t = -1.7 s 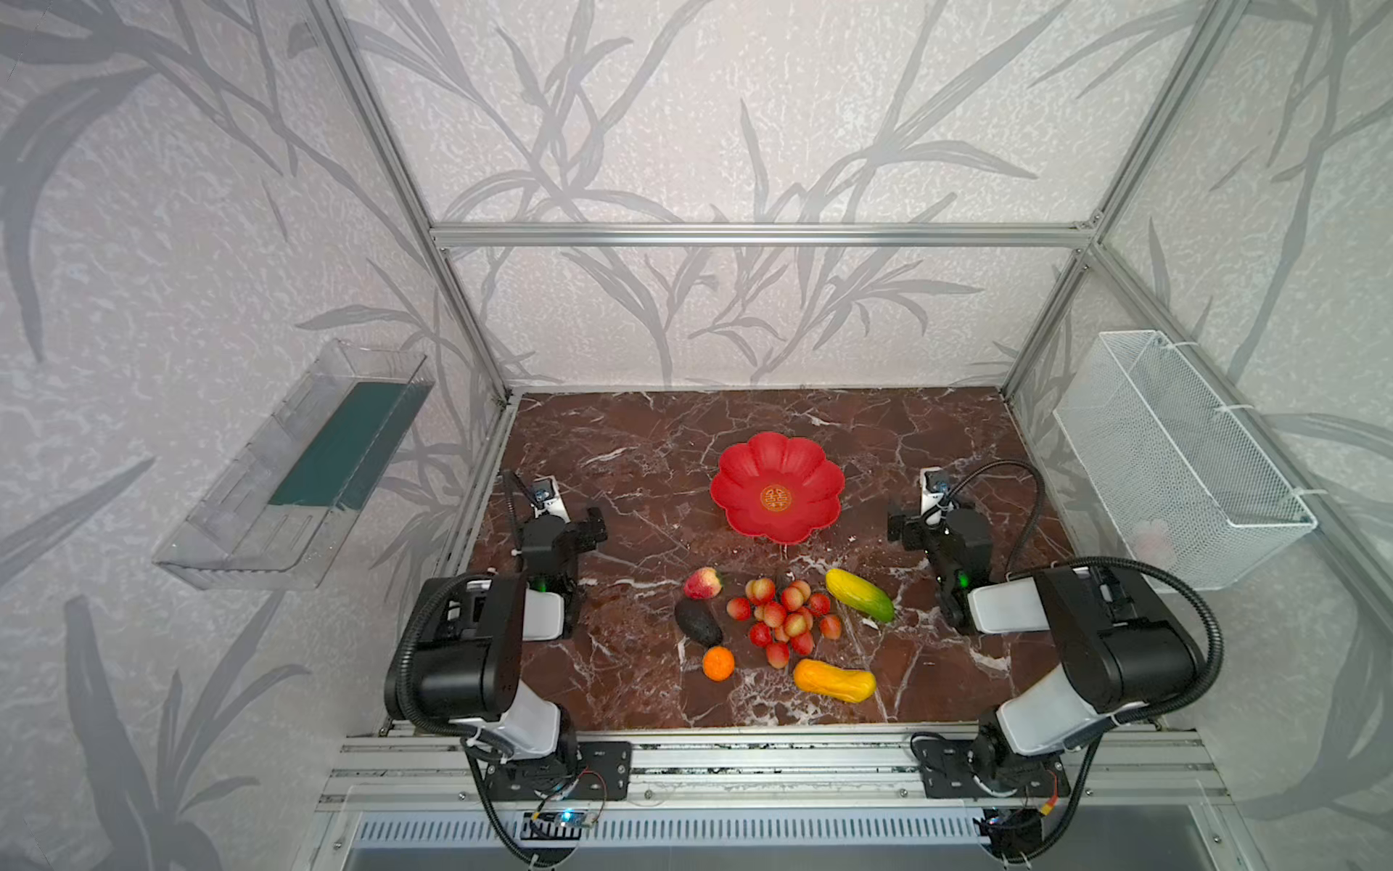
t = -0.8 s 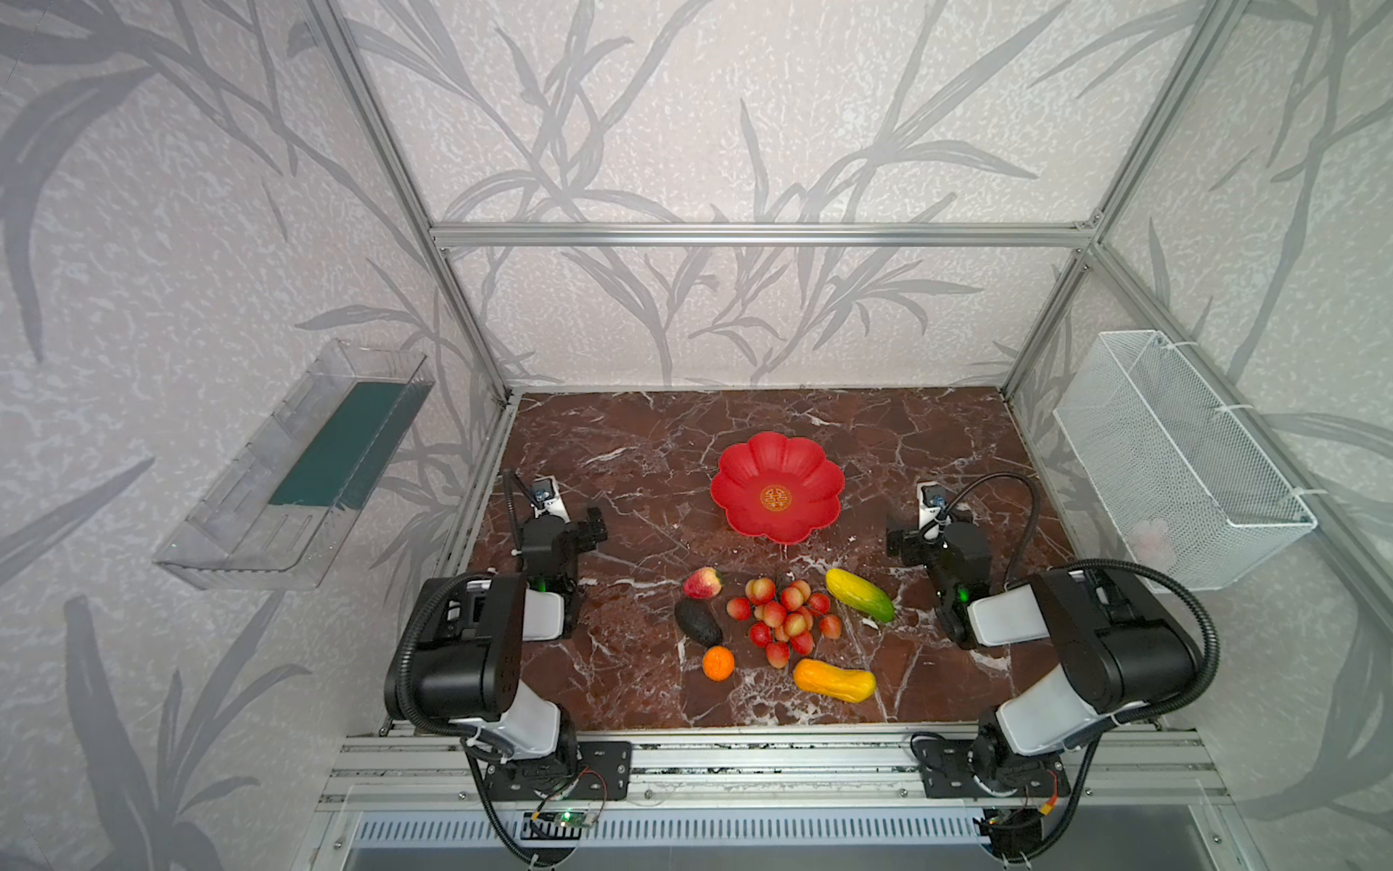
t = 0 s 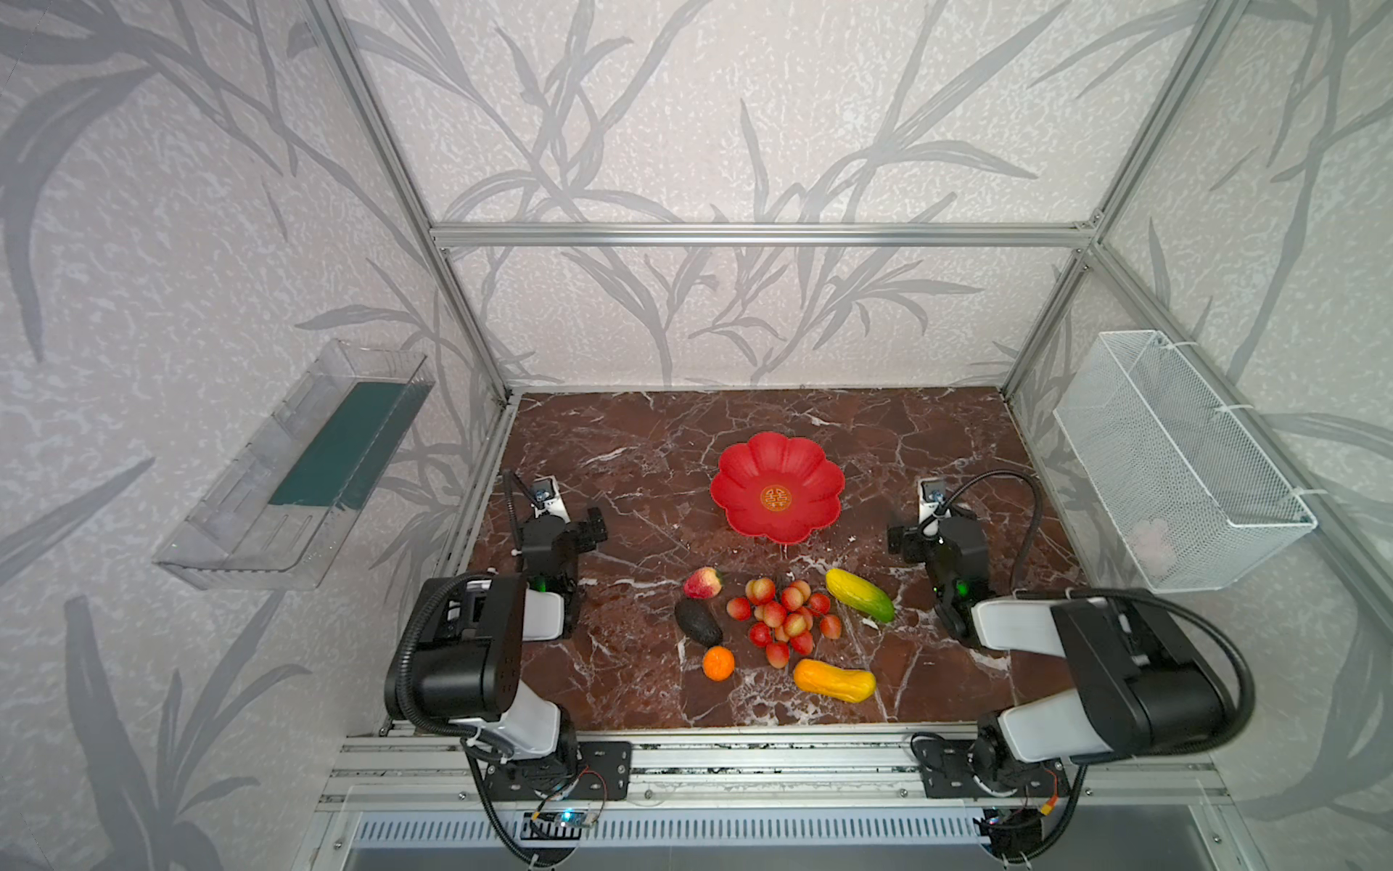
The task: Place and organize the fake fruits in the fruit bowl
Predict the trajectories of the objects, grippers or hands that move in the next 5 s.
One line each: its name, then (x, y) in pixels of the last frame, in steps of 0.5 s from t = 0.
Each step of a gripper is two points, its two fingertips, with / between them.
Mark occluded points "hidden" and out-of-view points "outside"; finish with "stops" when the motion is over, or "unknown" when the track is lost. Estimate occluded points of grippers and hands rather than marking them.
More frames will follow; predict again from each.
yellow-green mango: (860, 594) (860, 594) (860, 594) (850, 553) (818, 493) (791, 490) stops
red-yellow apple: (701, 584) (701, 584) (701, 584) (701, 584) (701, 584) (701, 584) (701, 584) (702, 584) (712, 566) (725, 536) hidden
robot's left gripper: (538, 510)/(590, 499) (494, 482)/(545, 452) (532, 528)/(576, 498) (534, 541)/(576, 510) (542, 550)/(580, 521) (562, 565)/(595, 539) (650, 553)/(684, 545) (693, 568)/(729, 572) (710, 568)/(727, 570) (751, 468)/(768, 470) (747, 479)/(777, 475)
robot's right gripper: (894, 511)/(946, 505) (872, 498)/(916, 495) (833, 590)/(875, 577) (851, 566)/(871, 560) (790, 478)/(808, 471) (766, 493)/(797, 483) (803, 510)/(845, 498) (834, 558)/(879, 548) (841, 569)/(885, 560) (822, 641)/(860, 617) (816, 688)/(849, 658)

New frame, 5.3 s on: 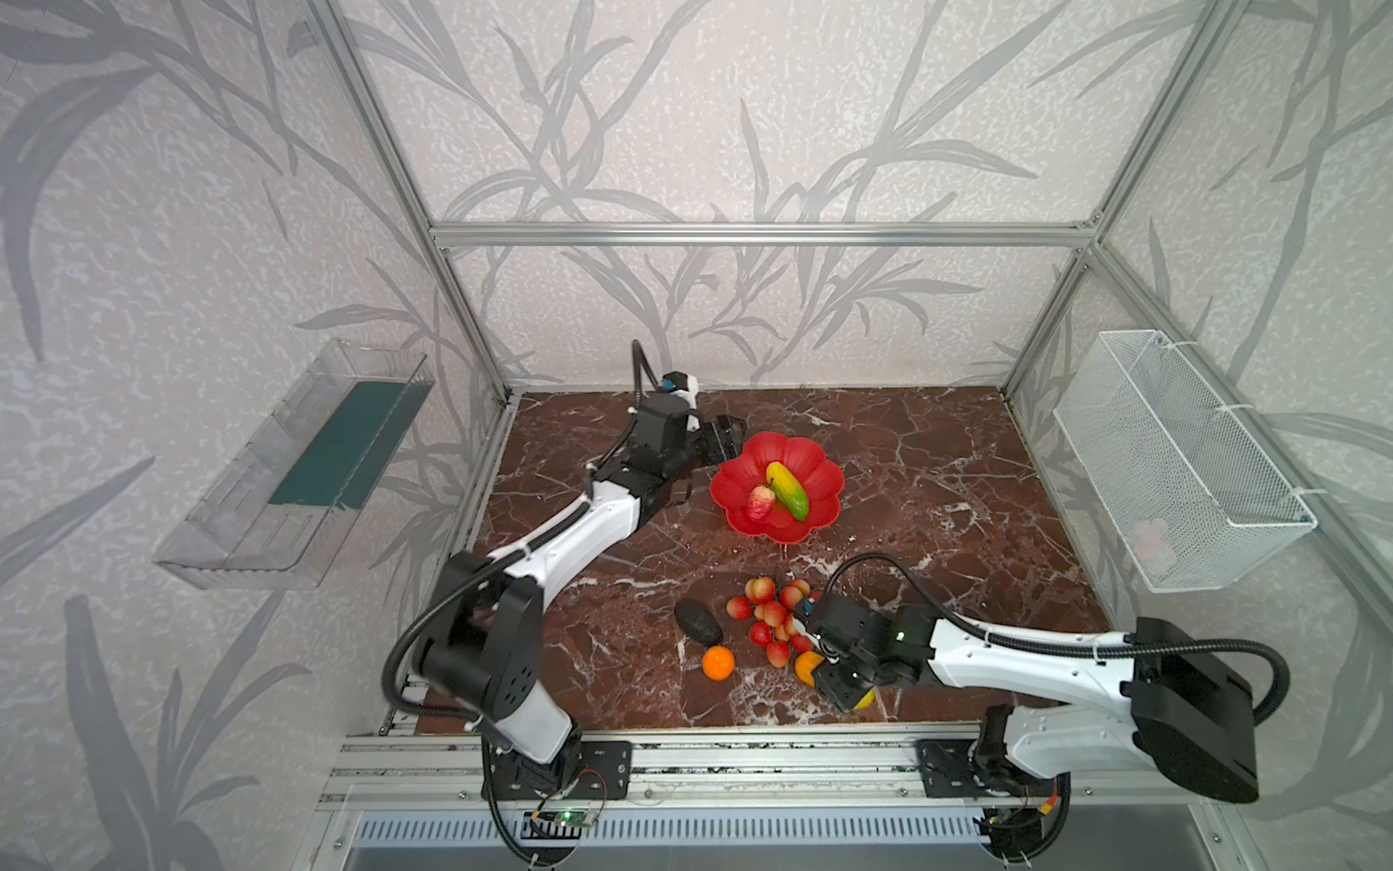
long yellow-orange papaya: (836, 682) (836, 612) (821, 466) (801, 478) (799, 479) (799, 479) (799, 479) (799, 479) (799, 479) (799, 479) hidden
dark avocado: (696, 623) (696, 623) (696, 623) (696, 623) (710, 623) (743, 571) (754, 492) (773, 514) stops
small orange: (718, 662) (718, 662) (718, 662) (718, 662) (726, 675) (733, 708) (720, 716) (718, 716) hidden hidden hidden
robot's left gripper: (713, 432)/(746, 424) (640, 552)/(673, 537) (644, 592)/(675, 576) (661, 613)/(693, 597) (691, 612)/(715, 601) (739, 547)/(753, 542) (752, 474)/(766, 470) (719, 445)/(759, 434) (587, 476)/(638, 460) (547, 581)/(594, 558) (584, 575)/(628, 559)
robot's right gripper: (818, 690)/(838, 671) (824, 616)/(838, 604) (806, 465)/(821, 461) (792, 472)/(821, 465) (813, 461)/(855, 451) (836, 485)/(880, 474) (797, 598)/(833, 571) (743, 718)/(762, 667) (705, 748)/(717, 698) (716, 705)/(724, 682) (762, 491)/(778, 481)

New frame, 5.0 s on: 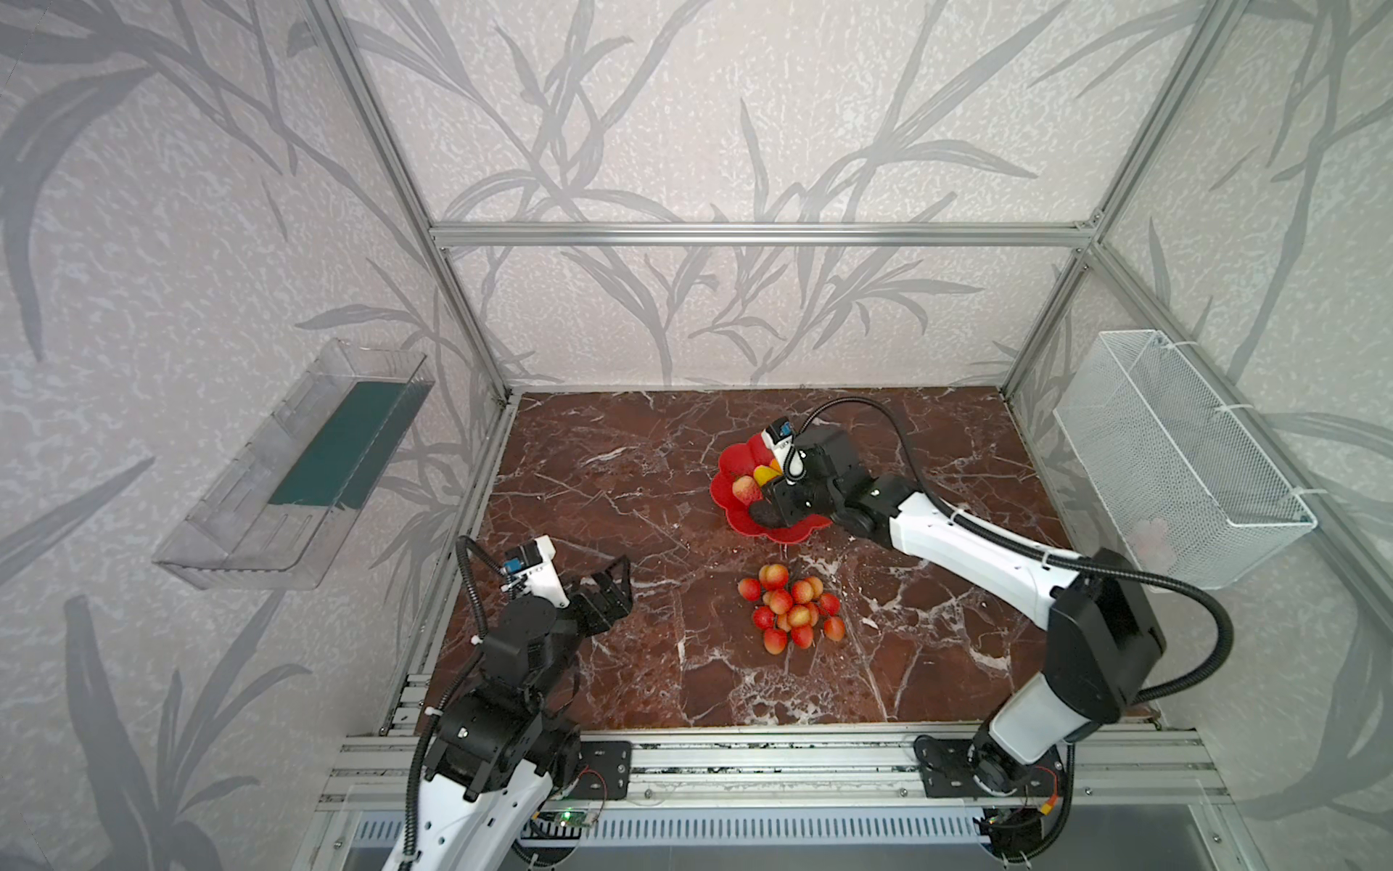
bunch of red lychees: (792, 608) (792, 608) (776, 611) (755, 616) (740, 621) (739, 619) (733, 613) stops
robot's right gripper: (762, 491)/(778, 481) (758, 500)/(789, 485) (799, 547)/(831, 536) (757, 629)/(783, 613) (753, 596)/(780, 582) (753, 613)/(777, 599) (738, 618)/(761, 604) (729, 602)/(745, 592) (726, 605)/(747, 591) (722, 617)/(743, 599) (709, 638)/(731, 617)

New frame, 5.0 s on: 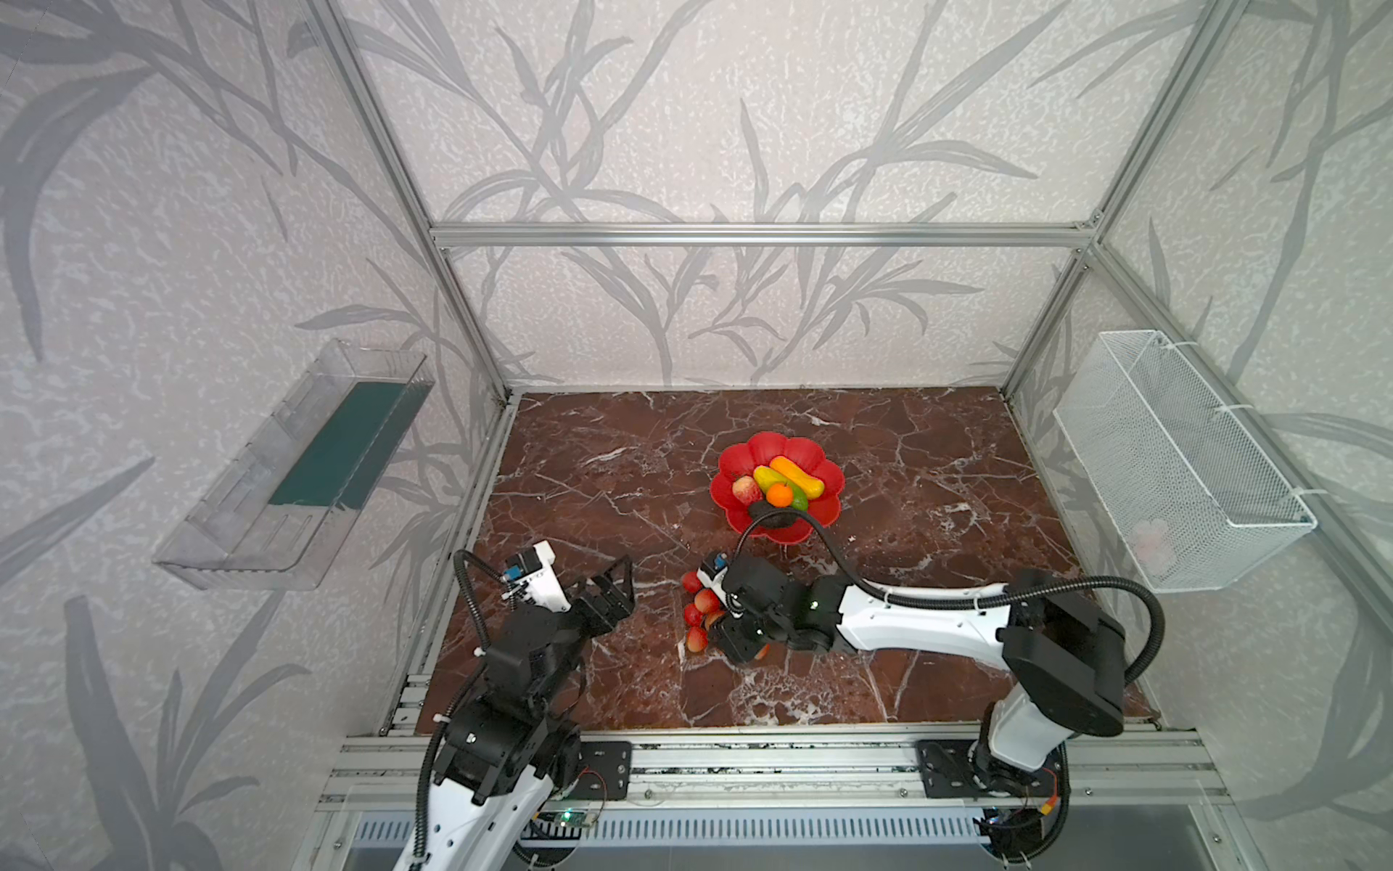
bunch of red lychees: (727, 610) (745, 568) (763, 525) (781, 483) stops
robot's left gripper: (589, 576)/(630, 559) (585, 578)/(626, 562) (585, 579)/(626, 563) (584, 579)/(625, 563) (584, 573)/(629, 558) (566, 540)/(622, 530) (522, 547)/(575, 529) (533, 517)/(585, 504) stops
robot's right gripper: (709, 638)/(731, 617) (709, 625)/(723, 613) (713, 541)/(729, 529) (760, 457)/(776, 449) (767, 466)/(783, 460) (779, 449)/(823, 437) (884, 507)/(936, 497) (890, 516)/(939, 508) (897, 510)/(948, 506) stops

